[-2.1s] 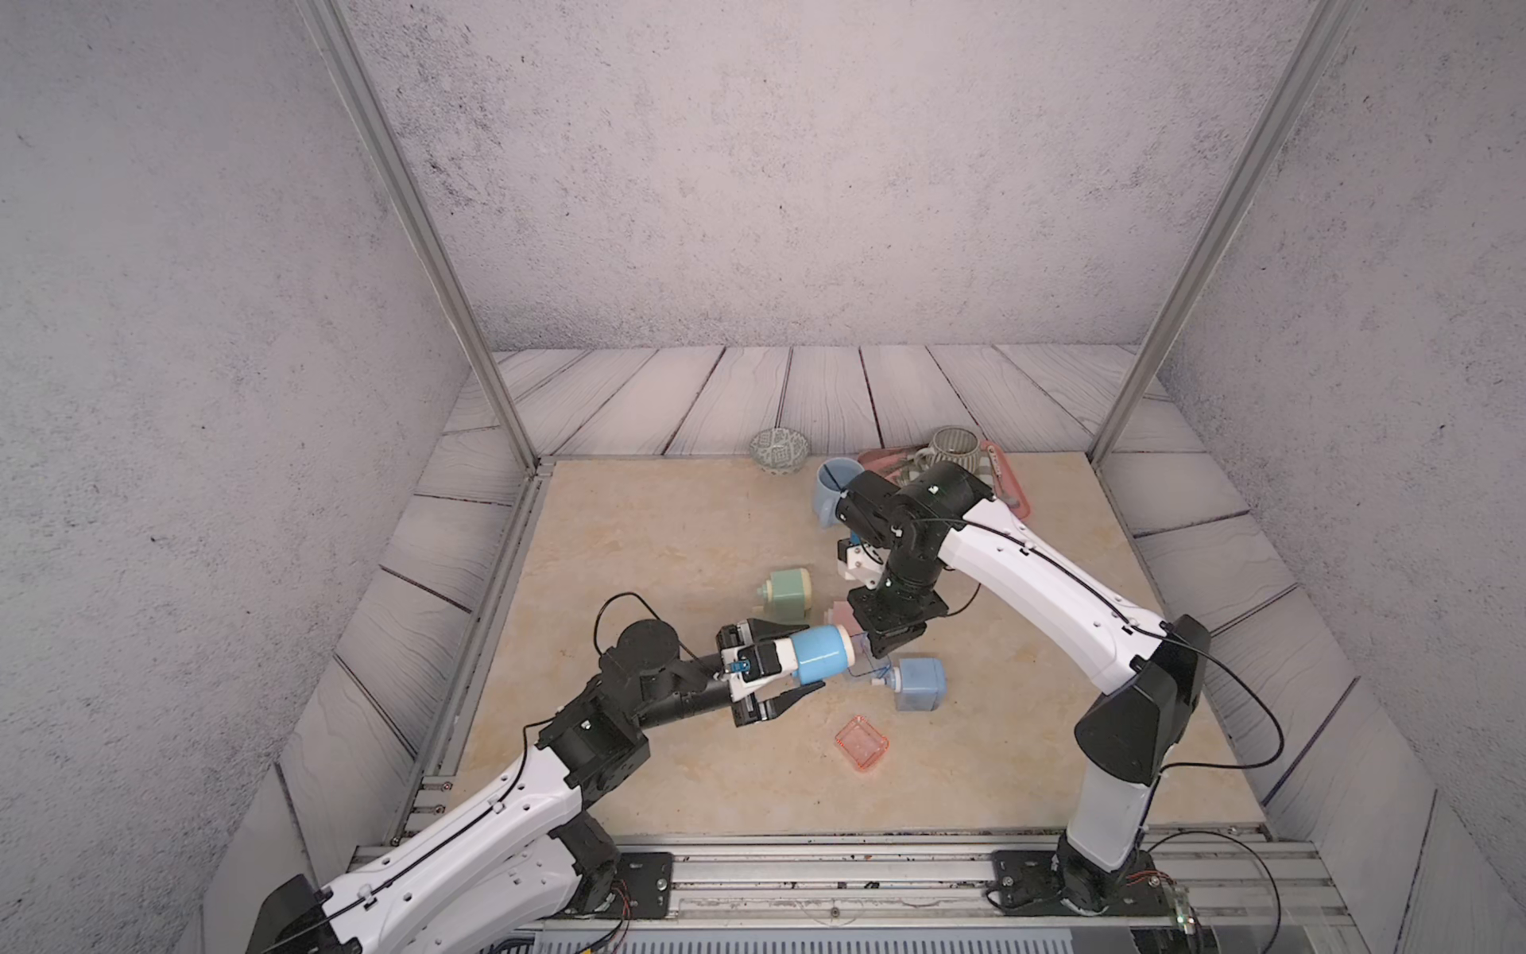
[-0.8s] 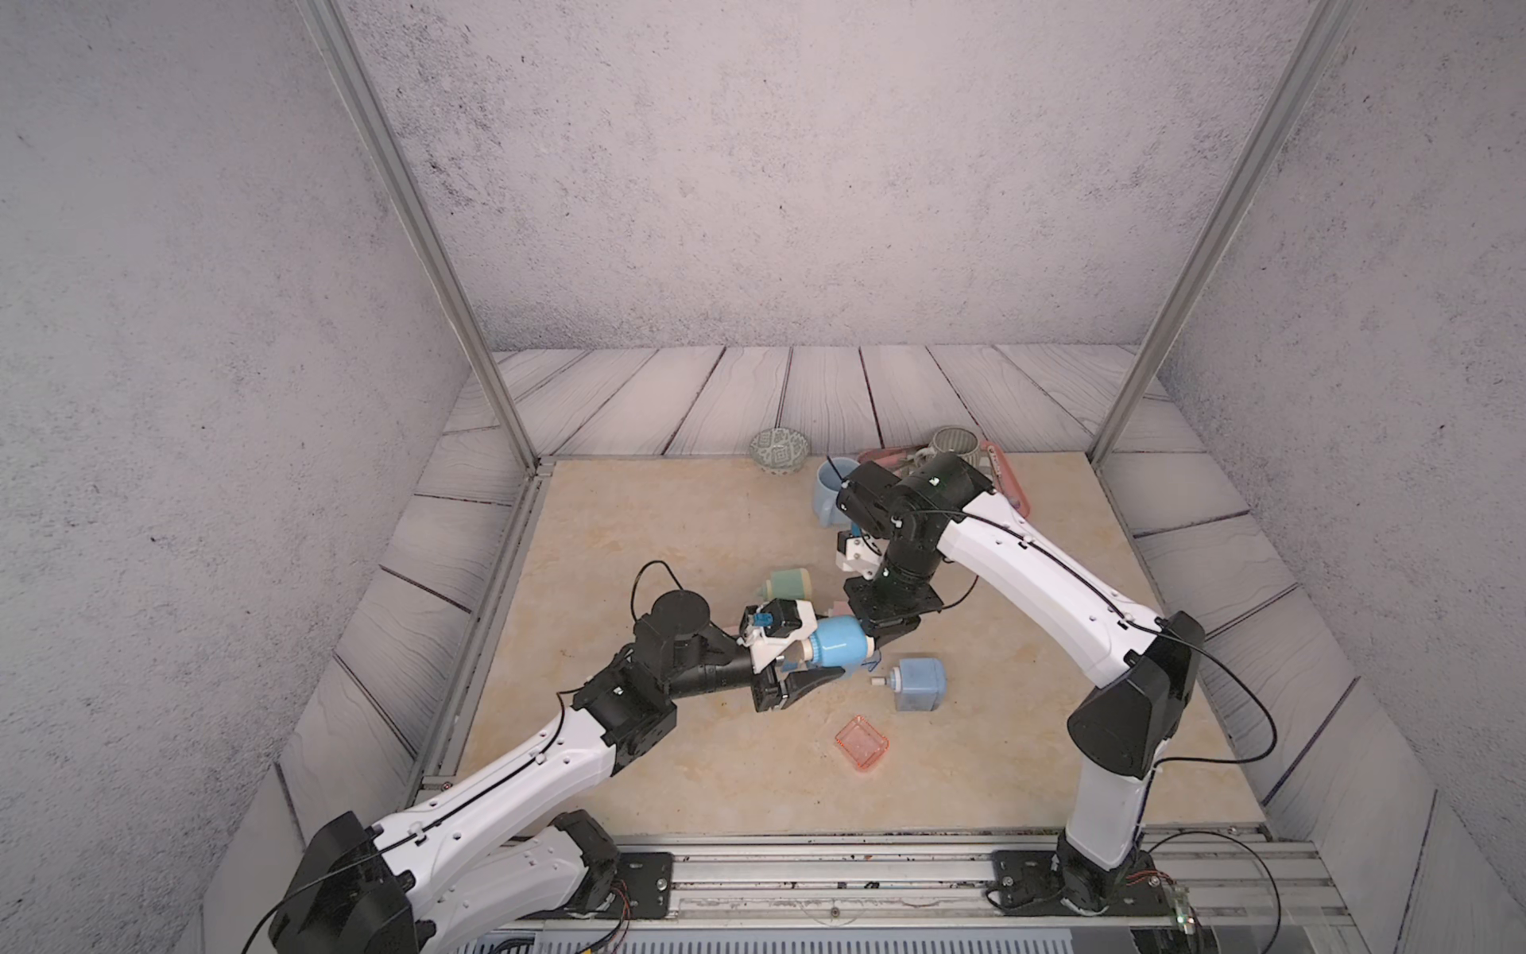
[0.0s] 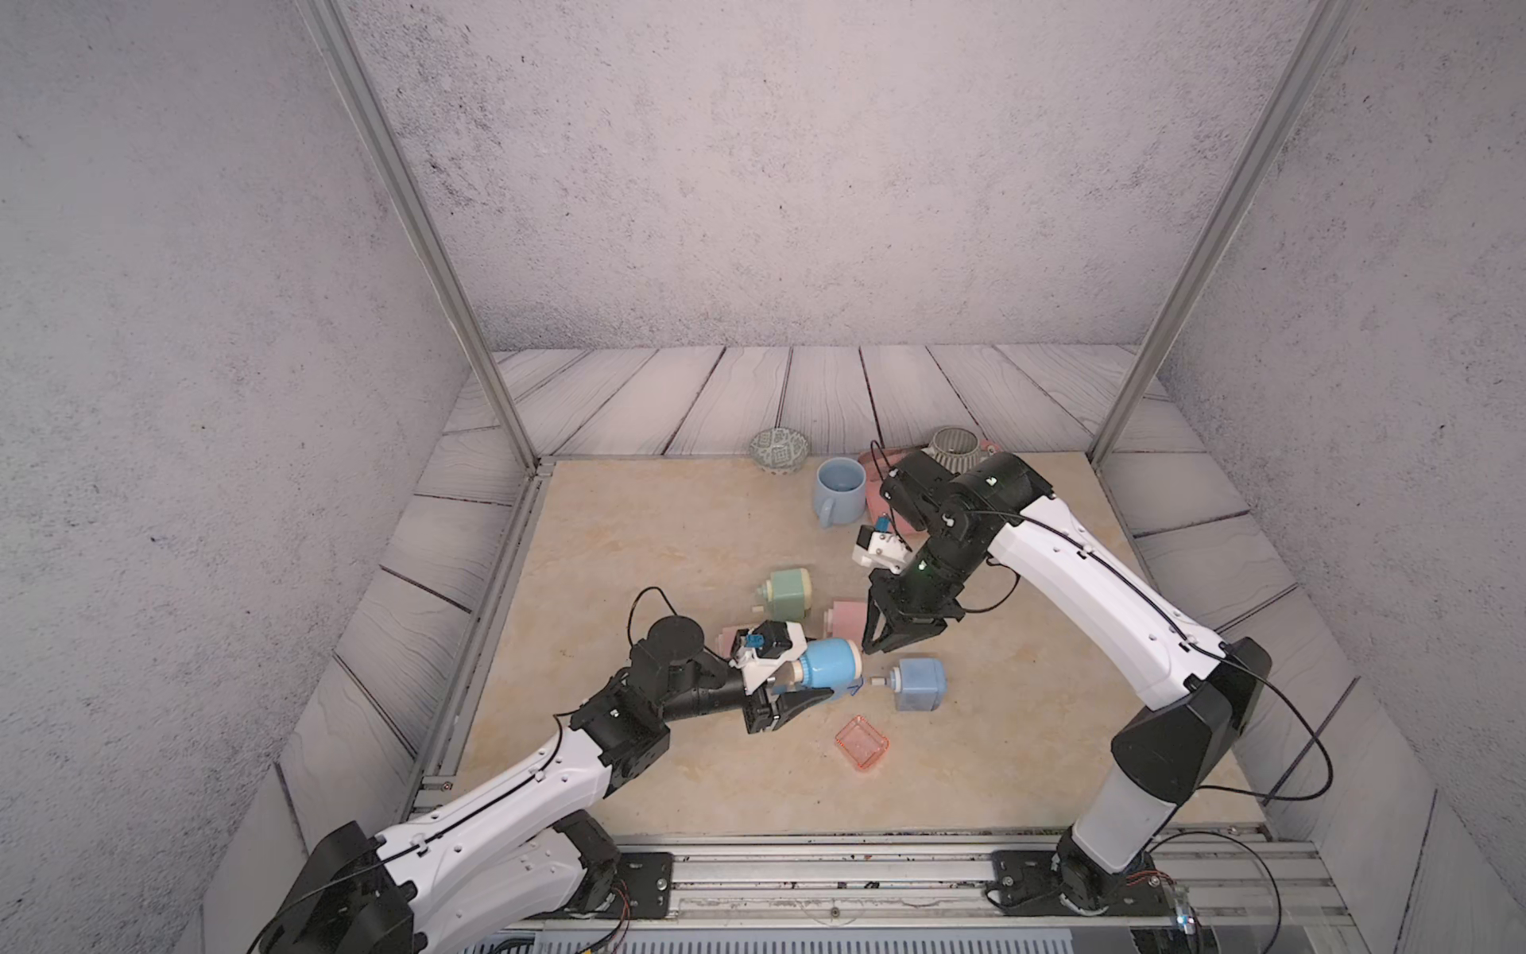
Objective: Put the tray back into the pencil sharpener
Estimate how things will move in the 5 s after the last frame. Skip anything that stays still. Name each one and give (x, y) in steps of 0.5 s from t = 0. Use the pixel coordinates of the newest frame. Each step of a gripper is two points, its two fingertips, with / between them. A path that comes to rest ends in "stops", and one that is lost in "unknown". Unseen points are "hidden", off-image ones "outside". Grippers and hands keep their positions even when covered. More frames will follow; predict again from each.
bright blue pencil sharpener: (827, 665) (818, 658) (820, 653) (821, 657) (827, 684) (835, 690) (839, 692) (839, 701) (882, 652) (930, 591) (919, 594)
robot's left gripper: (816, 644)/(831, 688) (808, 638)/(825, 682) (810, 634)/(828, 676) (809, 633)/(827, 676) (823, 658)/(832, 706) (832, 664)/(838, 713) (838, 666)/(844, 714) (823, 641)/(839, 718) (764, 636)/(796, 716) (749, 634)/(788, 704) (748, 636)/(787, 706)
robot's right gripper: (867, 648)/(882, 648) (875, 668)/(878, 669) (838, 656)/(841, 657) (881, 622)/(898, 626) (898, 675)/(908, 626) (873, 724)/(867, 664) (850, 719)/(845, 670) (848, 724)/(844, 678) (890, 655)/(908, 623) (923, 605)/(951, 586) (911, 604)/(936, 586)

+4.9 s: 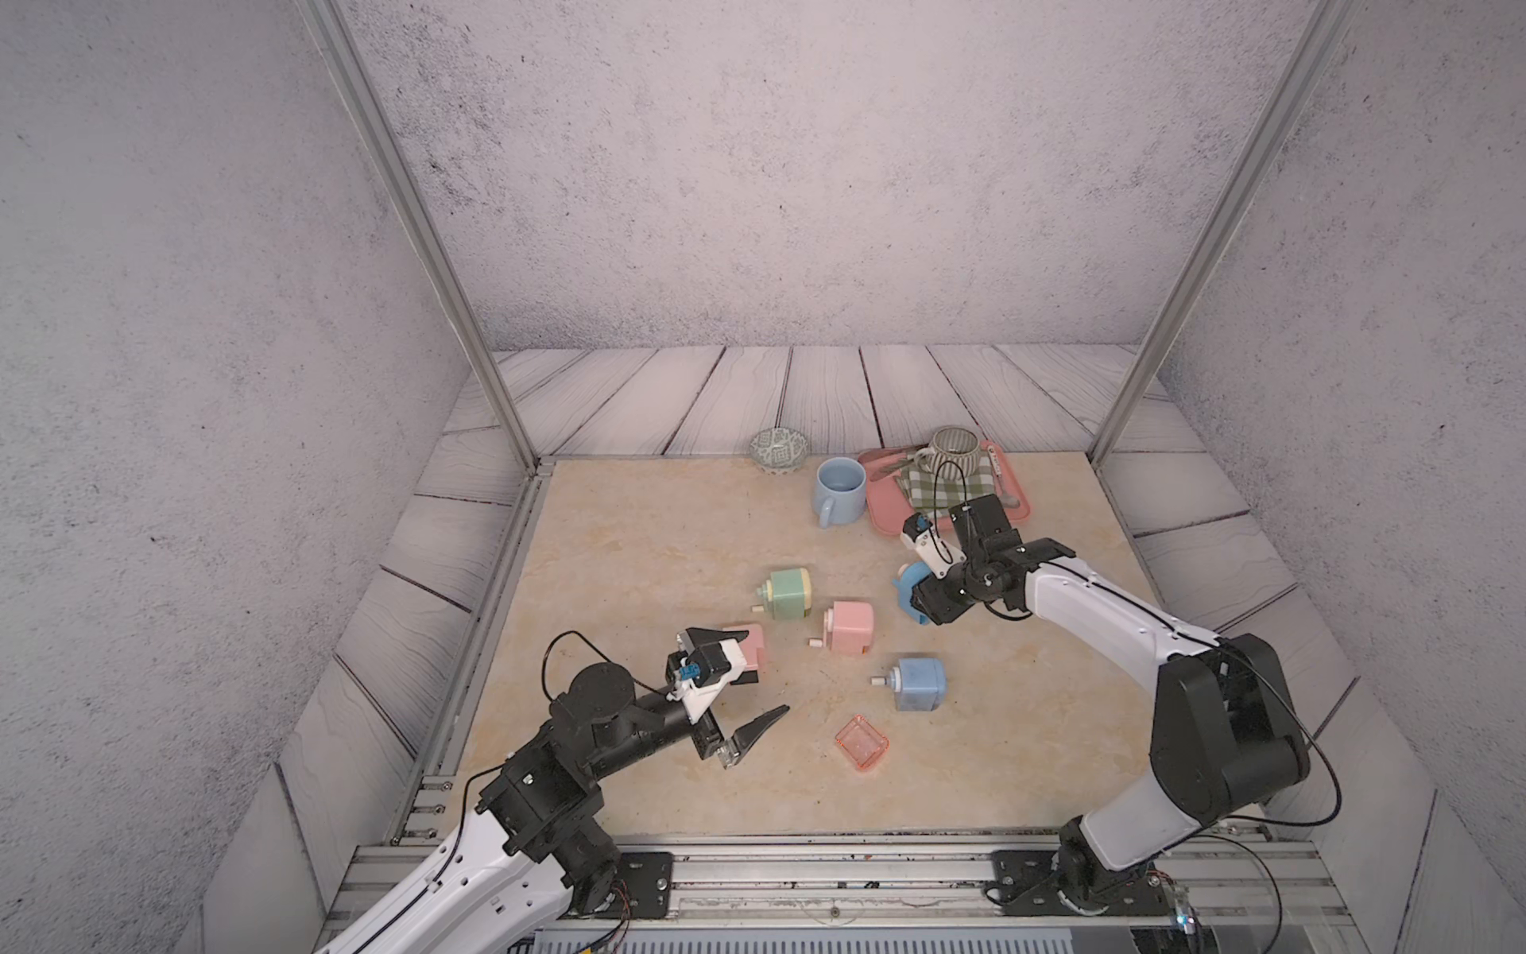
robot's left gripper: (748, 635)/(786, 705) (748, 637)/(787, 706) (743, 636)/(784, 702) (738, 646)/(778, 711) (719, 627)/(760, 685) (706, 622)/(761, 631) (702, 664)/(757, 664) (719, 656)/(767, 656) (724, 664)/(769, 661) (729, 667)/(763, 664) (721, 662)/(753, 661)
robot's right gripper: (914, 602)/(939, 583) (908, 609)/(933, 591) (905, 618)/(935, 595) (907, 601)/(942, 573) (925, 593)/(965, 569) (922, 608)/(961, 597) (924, 611)/(964, 601) (931, 616)/(972, 607) stops

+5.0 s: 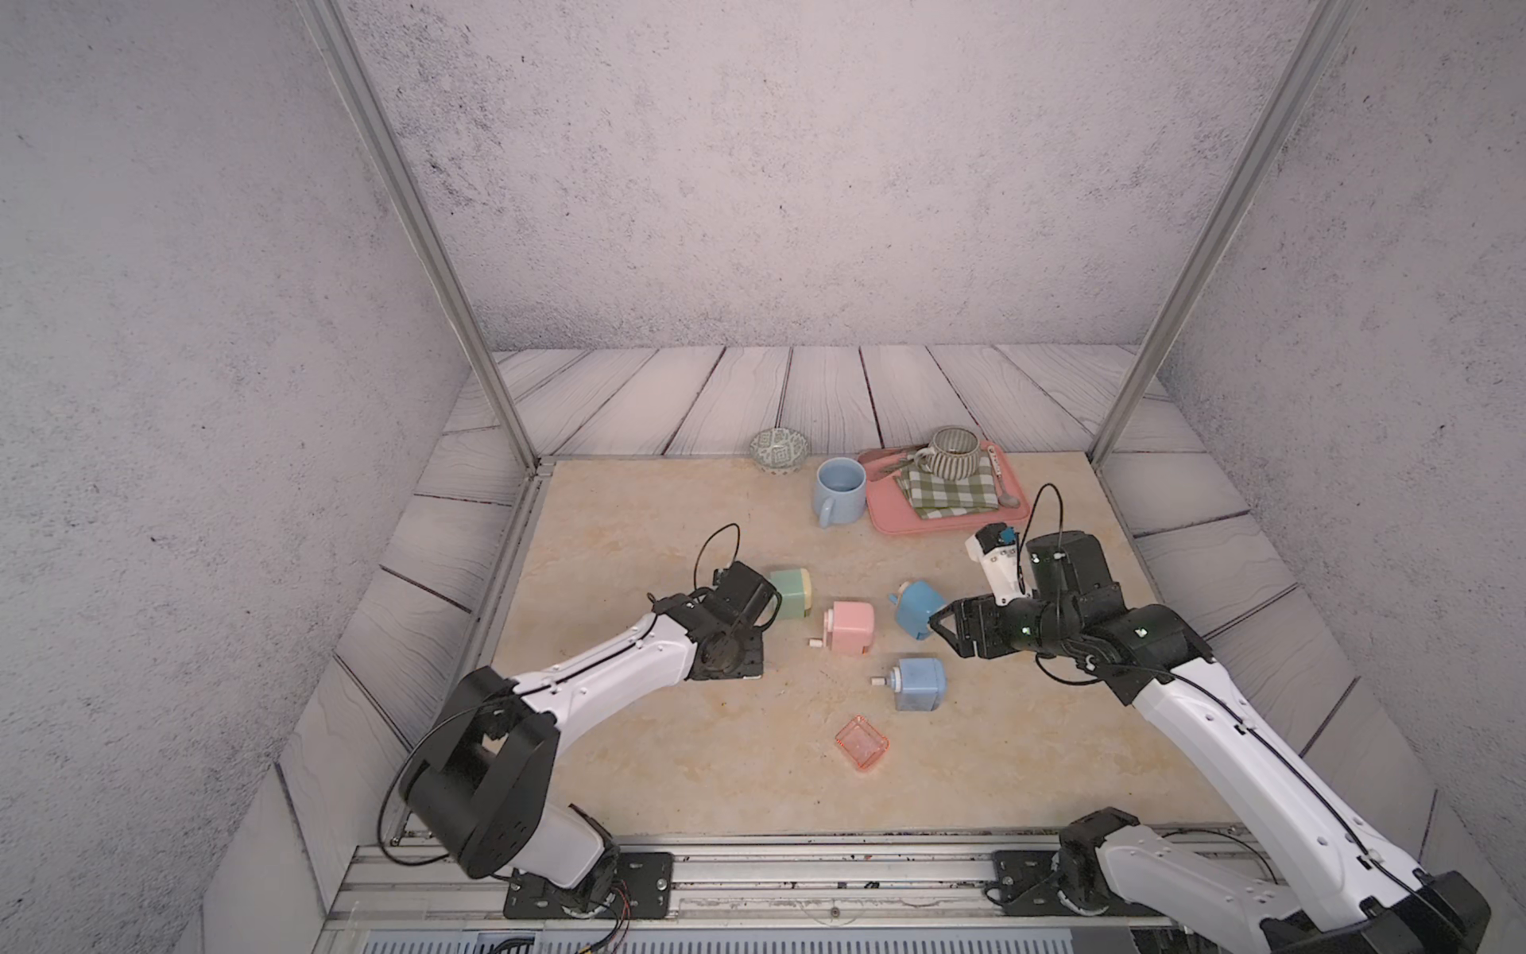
pink pencil sharpener: hidden (792, 634) (799, 622) (796, 620) (801, 627) (829, 658) (833, 696) (827, 693) stops
robot's left gripper: (720, 660)/(753, 658) (763, 643)/(793, 661) (774, 630)/(804, 650) (774, 631)/(804, 650) (750, 622)/(803, 657) (739, 633)/(784, 696) (791, 652)/(820, 724) (807, 665)/(829, 727) stops
robot's right gripper: (932, 621)/(972, 613) (852, 634)/(887, 624) (800, 630)/(832, 624) (792, 622)/(819, 617) (801, 634)/(827, 625) (835, 678)/(847, 644) (848, 721)/(841, 674) (840, 718)/(831, 672) stops

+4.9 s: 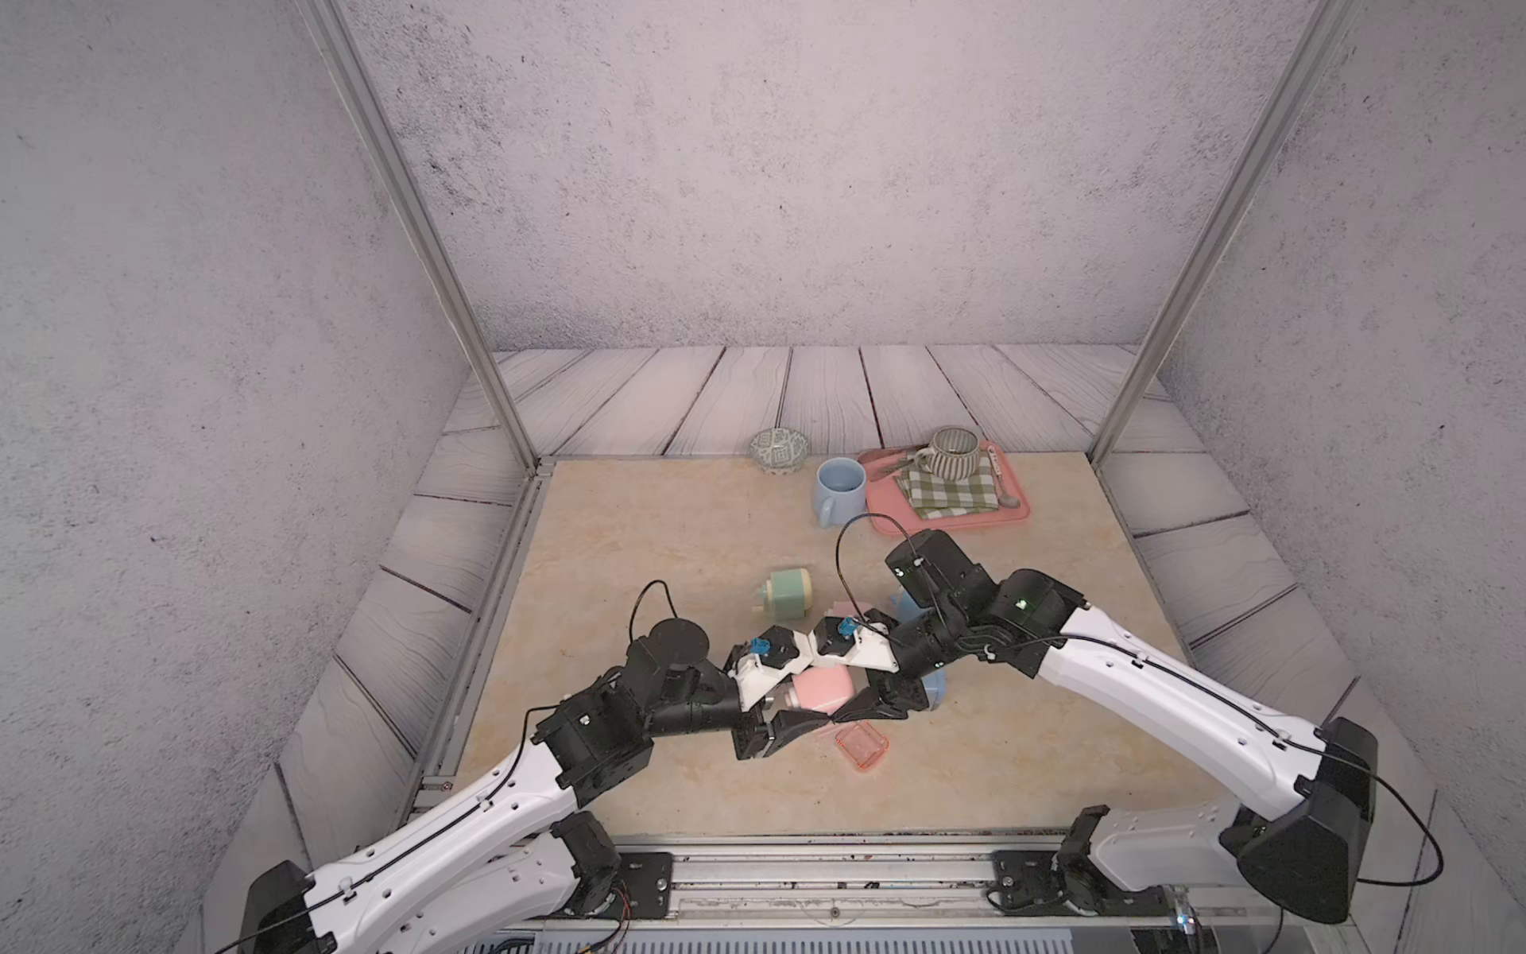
pink pencil sharpener: (820, 689) (808, 693) (795, 700) (780, 711) stops
robot's left gripper: (813, 672)/(827, 715) (807, 671)/(822, 714) (776, 684)/(793, 725) (769, 693)/(785, 736) stops
robot's right gripper: (834, 717)/(824, 672) (839, 706)/(835, 645) (863, 683)/(891, 659) (883, 712)/(915, 722) (872, 731)/(897, 747) (868, 743)/(885, 754) (866, 740)/(876, 745) (862, 731)/(872, 733) (851, 720)/(883, 721) (863, 733)/(892, 735) (852, 743)/(873, 748)

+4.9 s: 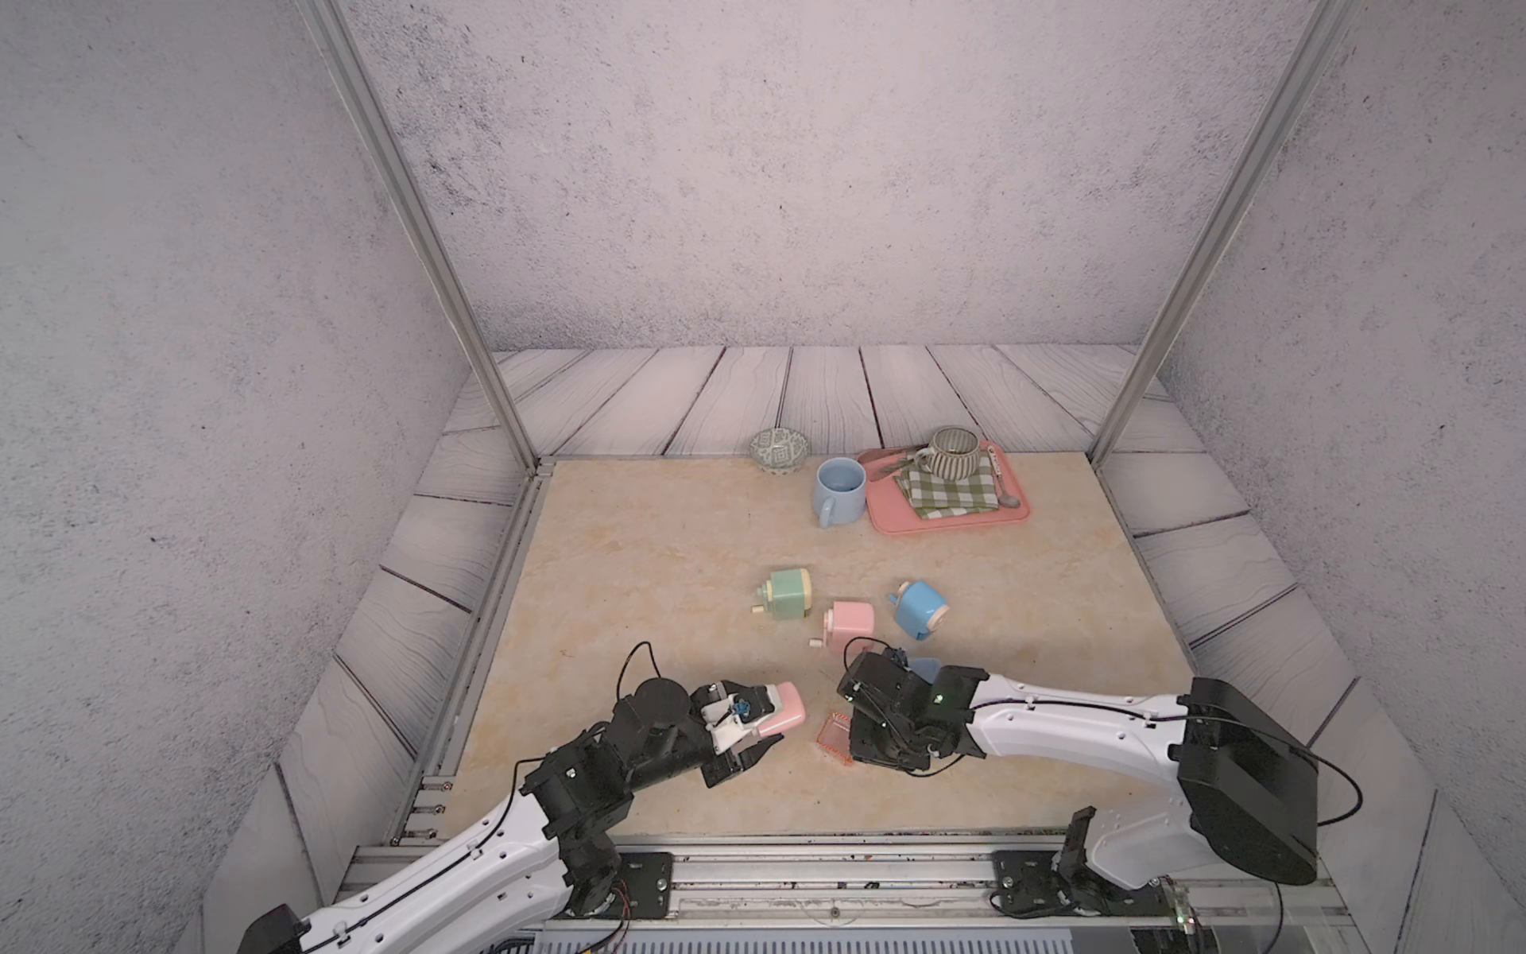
pink pencil sharpener: (775, 708) (772, 713) (777, 711) (779, 711) (780, 711) (782, 715) (788, 729) (797, 735) (804, 727) (811, 725) (820, 720)
robot's left gripper: (763, 693)/(779, 734) (761, 698)/(777, 739) (766, 694)/(782, 735) (768, 693)/(784, 734) (768, 694)/(784, 736) (768, 696)/(783, 737) (782, 714)/(789, 760) (792, 712)/(797, 757) (798, 705)/(804, 750) (804, 703)/(811, 749) (813, 700)/(823, 743)

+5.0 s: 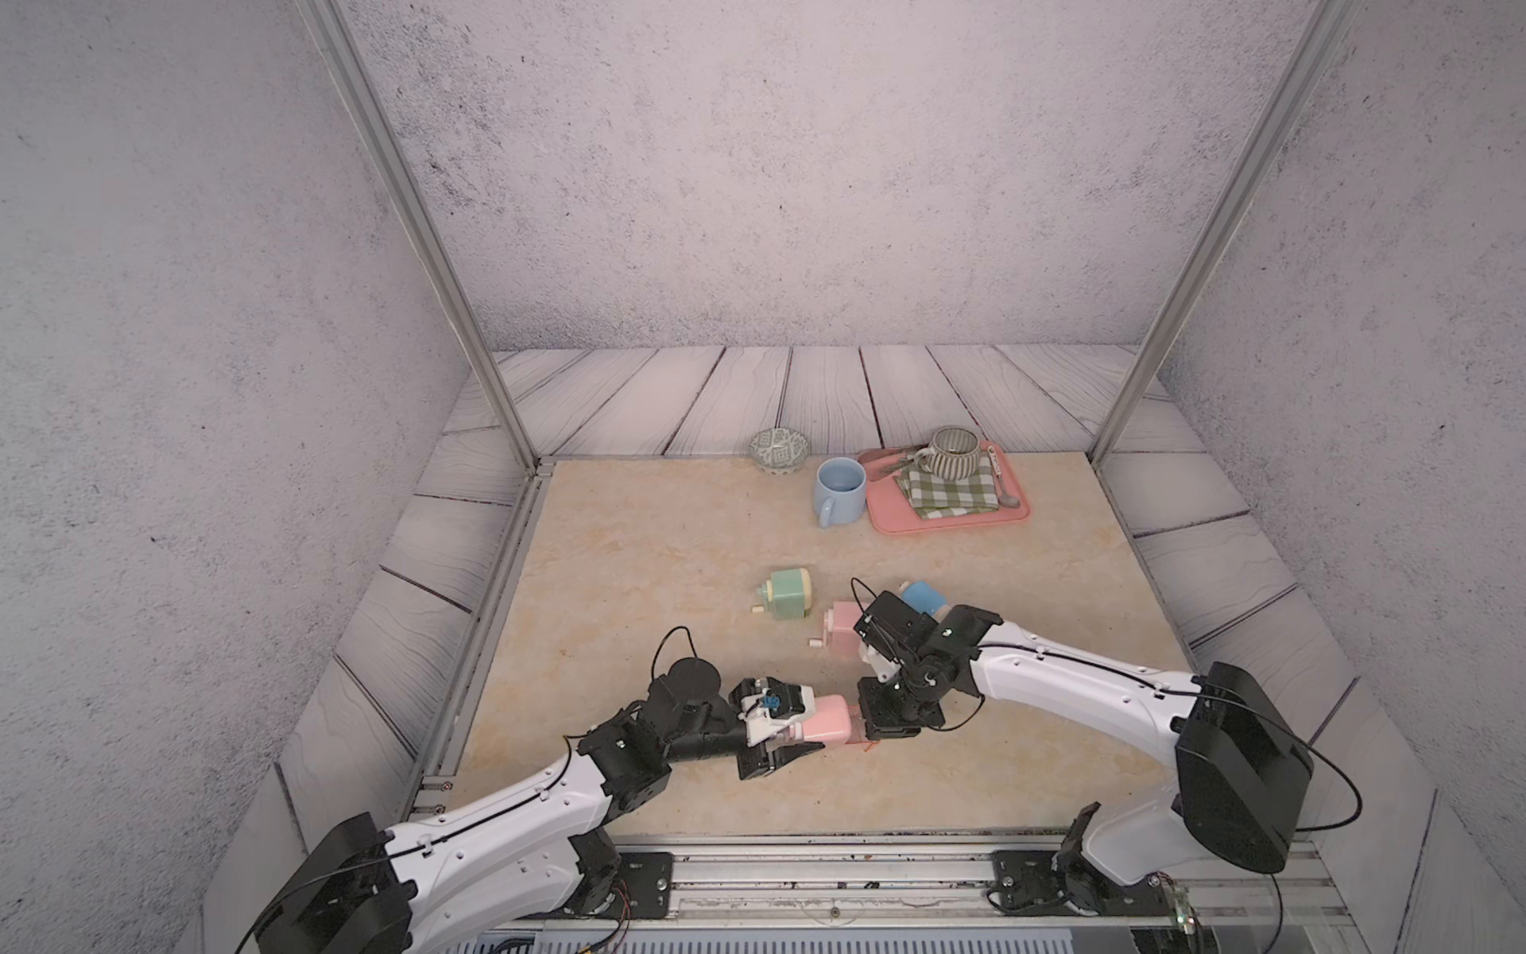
pink pencil sharpener: (820, 720) (821, 714) (823, 708) (821, 707) (819, 706) (817, 696) (809, 688) (818, 682) (825, 683) stops
clear pink tray: (856, 725) (856, 721) (856, 718) (861, 714) (866, 710) (870, 706) (872, 700) stops
robot's left gripper: (813, 700)/(823, 743) (819, 699)/(827, 744) (813, 687)/(825, 730) (814, 679)/(827, 722) (813, 681)/(826, 723) (806, 675)/(822, 714) (795, 667)/(813, 705) (806, 660)/(824, 697) (817, 655)/(835, 692) (828, 657)/(843, 694) (832, 652)/(847, 689)
robot's right gripper: (868, 736)/(869, 736) (868, 734)/(870, 734) (867, 728)/(869, 728) (877, 714)/(879, 714) (888, 714)/(890, 714) (887, 711)/(889, 711) (895, 710)/(897, 710) (901, 698)/(903, 698) stops

